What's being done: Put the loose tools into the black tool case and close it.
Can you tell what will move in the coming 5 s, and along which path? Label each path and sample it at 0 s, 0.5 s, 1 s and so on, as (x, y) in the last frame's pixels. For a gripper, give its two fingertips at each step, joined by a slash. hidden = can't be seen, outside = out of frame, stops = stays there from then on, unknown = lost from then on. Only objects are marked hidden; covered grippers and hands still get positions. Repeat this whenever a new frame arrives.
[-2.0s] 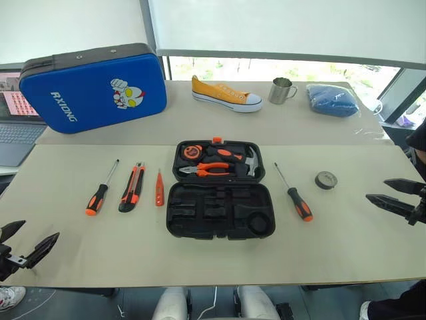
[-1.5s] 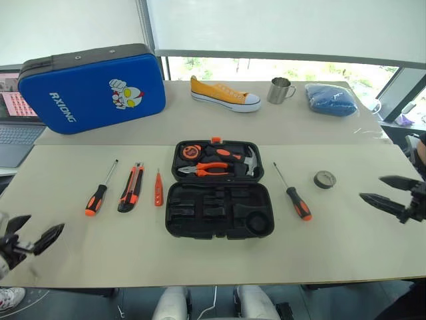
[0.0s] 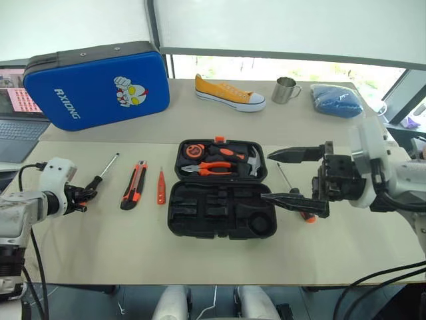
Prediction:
black and orange screwdriver: (96, 182) (185, 169) (217, 182) (215, 187) (215, 182) (216, 182) (218, 184) (218, 183) (214, 184) stops
left gripper: (92, 190)/(97, 193) (171, 169)/(173, 178) (203, 181)/(202, 189) (203, 181)/(201, 189) (206, 157)/(204, 172) (212, 173)/(209, 178) (212, 179)/(209, 183) (207, 170)/(204, 180) (177, 152)/(174, 184) (183, 159)/(180, 196) (187, 153)/(185, 191)
right gripper: (267, 157)/(260, 196) (291, 169)/(280, 203) (308, 174)/(292, 205) (308, 172)/(290, 203) (307, 172)/(289, 203) (306, 172)/(288, 202) (307, 171)/(288, 201) (333, 190)/(311, 214) (401, 220)/(371, 233) (334, 190)/(313, 203) (313, 196)/(298, 202)

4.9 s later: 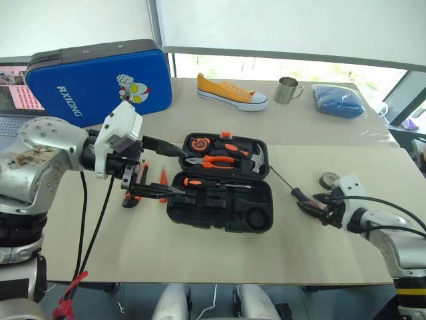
black and orange screwdriver: (298, 194) (295, 186) (256, 170) (242, 184) (234, 192) stops
left gripper: (187, 155)/(185, 193) (183, 150)/(182, 188) (171, 158)/(169, 195) (172, 162)/(169, 200) (173, 162)/(171, 200) (173, 162)/(171, 199) (173, 163)/(171, 199) (170, 168)/(168, 203) (161, 166)/(159, 193) (150, 162)/(148, 178) (138, 159)/(137, 163)
right gripper: (313, 196)/(297, 203) (304, 190)/(294, 194) (266, 168)/(263, 177) (253, 180)/(251, 190) (246, 175)/(239, 196) (237, 178)/(233, 189) (229, 187)/(227, 191) (217, 185)/(216, 189) (225, 178)/(221, 191) (236, 169)/(230, 194) (248, 161)/(238, 197)

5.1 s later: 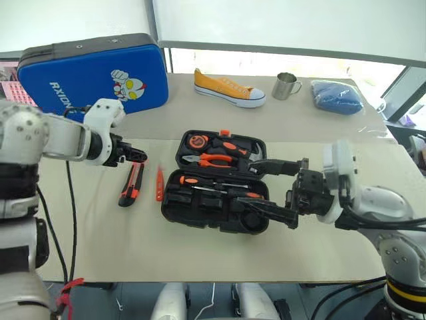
orange voltage tester pen: (162, 186) (162, 186) (162, 186) (165, 183) (166, 183) (161, 178) (170, 163) (195, 185) (199, 196) stops
left gripper: (146, 155)/(145, 161) (149, 168)/(157, 172) (152, 180)/(168, 183) (157, 181)/(172, 183) (160, 181)/(171, 181) (156, 176)/(166, 178) (168, 160)/(172, 166) (192, 180)/(190, 189) (197, 191)/(194, 200) (197, 189)/(194, 198) (196, 188)/(193, 200)
right gripper: (248, 165)/(236, 199) (250, 164)/(236, 197) (252, 163)/(236, 195) (253, 164)/(235, 195) (254, 167)/(236, 198) (252, 169)/(236, 202) (251, 177)/(239, 213) (253, 185)/(242, 219) (254, 186)/(240, 218) stops

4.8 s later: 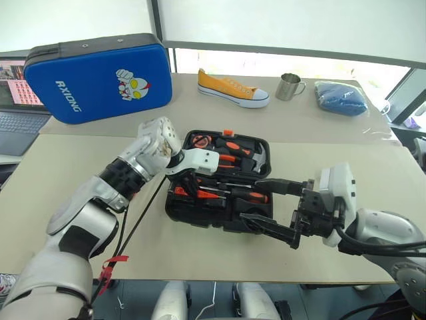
left gripper: (198, 189)/(195, 199) (193, 185)/(190, 202) (199, 182)/(197, 191) (202, 184)/(198, 193) (202, 189)/(197, 201) (203, 189)/(198, 201) (201, 191)/(198, 200) (137, 178)/(148, 196) (81, 184)/(102, 202) (101, 182)/(117, 195) (120, 180)/(131, 188)
right gripper: (254, 183)/(240, 215) (255, 183)/(240, 215) (258, 182)/(243, 213) (260, 180)/(245, 210) (260, 181)/(245, 211) (262, 185)/(247, 214) (263, 183)/(248, 211) (252, 176)/(241, 206) (241, 174)/(234, 205) (241, 177)/(232, 208) (241, 180)/(231, 212)

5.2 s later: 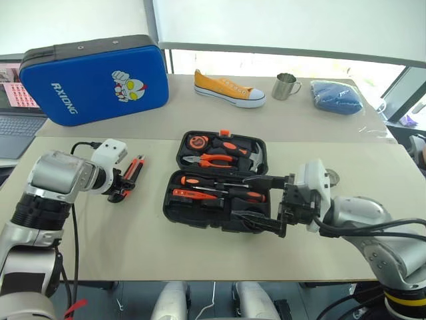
orange and black utility knife: (128, 179) (200, 177) (214, 211) (200, 210) (204, 210) (202, 211) (203, 211) (203, 211) stops
left gripper: (124, 180)/(134, 186) (188, 173)/(186, 189) (200, 207)/(201, 218) (186, 205)/(187, 216) (190, 203)/(192, 216) (188, 198)/(191, 216) (181, 198)/(178, 202) (177, 201)/(174, 205) (179, 205)/(176, 210) (210, 196)/(206, 201) (208, 203)/(204, 206)
right gripper: (242, 181)/(231, 213) (260, 194)/(248, 227) (264, 194)/(248, 226) (263, 189)/(246, 219) (262, 187)/(244, 217) (259, 188)/(242, 217) (258, 191)/(242, 221) (260, 193)/(243, 223) (260, 193)/(244, 223) (260, 191)/(244, 221) (262, 189)/(244, 217)

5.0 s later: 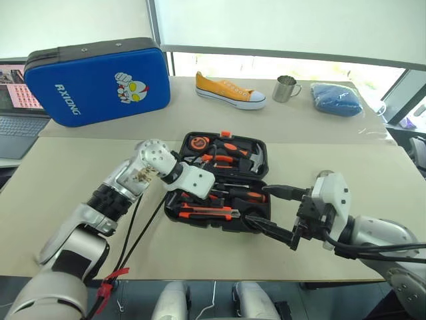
left gripper: (208, 203)/(204, 206) (215, 199)/(211, 203) (213, 206)/(209, 210) (209, 209)/(205, 213) (206, 212)/(202, 215) (201, 198)/(198, 209) (191, 170)/(191, 195) (191, 151)/(191, 186) (205, 147)/(199, 186) (203, 145)/(198, 186) (206, 142)/(200, 184)
right gripper: (262, 189)/(244, 217) (260, 189)/(243, 217) (260, 188)/(243, 217) (261, 191)/(244, 220) (263, 194)/(245, 223) (300, 196)/(280, 222) (362, 199)/(336, 219) (374, 183)/(351, 201) (328, 166)/(313, 182) (336, 168)/(322, 181) (334, 179)/(322, 189)

